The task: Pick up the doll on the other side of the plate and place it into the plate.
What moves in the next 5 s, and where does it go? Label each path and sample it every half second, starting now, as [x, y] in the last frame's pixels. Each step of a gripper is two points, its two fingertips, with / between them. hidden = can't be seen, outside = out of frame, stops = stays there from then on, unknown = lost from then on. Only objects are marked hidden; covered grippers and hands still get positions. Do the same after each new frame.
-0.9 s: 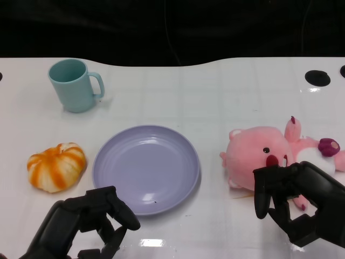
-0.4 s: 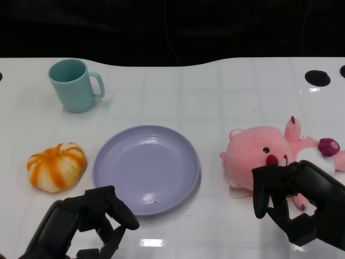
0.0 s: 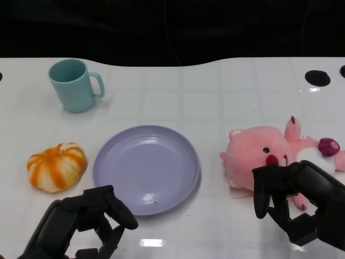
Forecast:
pink plush doll: [281, 159] [281, 159] [281, 159] [281, 158] [281, 156] [275, 154] [271, 154] [259, 151] [232, 137] [192, 127] [160, 142]
left gripper: [123, 226]/[135, 227] [123, 226]/[136, 227] [126, 229]/[138, 230] [128, 229]/[140, 230] [130, 229]/[142, 230] [131, 232]/[143, 233] [131, 233]/[144, 235] [132, 232]/[144, 234] [133, 231]/[146, 234] [137, 232]/[149, 235] [138, 234]/[151, 236]
right gripper: [268, 208]/[260, 217] [261, 195]/[241, 184] [273, 185]/[256, 117] [273, 181]/[254, 122] [273, 178]/[253, 127] [264, 167]/[247, 123] [256, 163]/[243, 126] [243, 163]/[232, 127] [218, 154]/[207, 113] [182, 147]/[166, 104] [153, 161]/[131, 122]

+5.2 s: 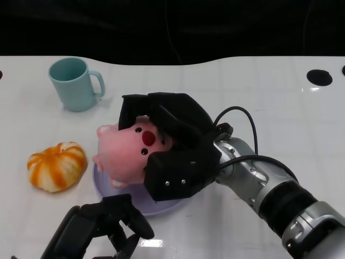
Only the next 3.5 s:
pink plush doll: [150, 150] [140, 152] [144, 145] stops
left gripper: [139, 234]/[151, 236] [139, 234]/[152, 236] [136, 234]/[149, 236] [136, 234]/[149, 236] [136, 234]/[149, 236] [136, 234]/[148, 235] [133, 233]/[146, 234] [130, 232]/[143, 233]
right gripper: [144, 168]/[120, 131] [130, 169]/[101, 112] [139, 169]/[104, 107] [179, 181]/[151, 139] [219, 194]/[198, 171] [259, 206]/[245, 203] [268, 209]/[257, 212] [277, 212]/[268, 221]

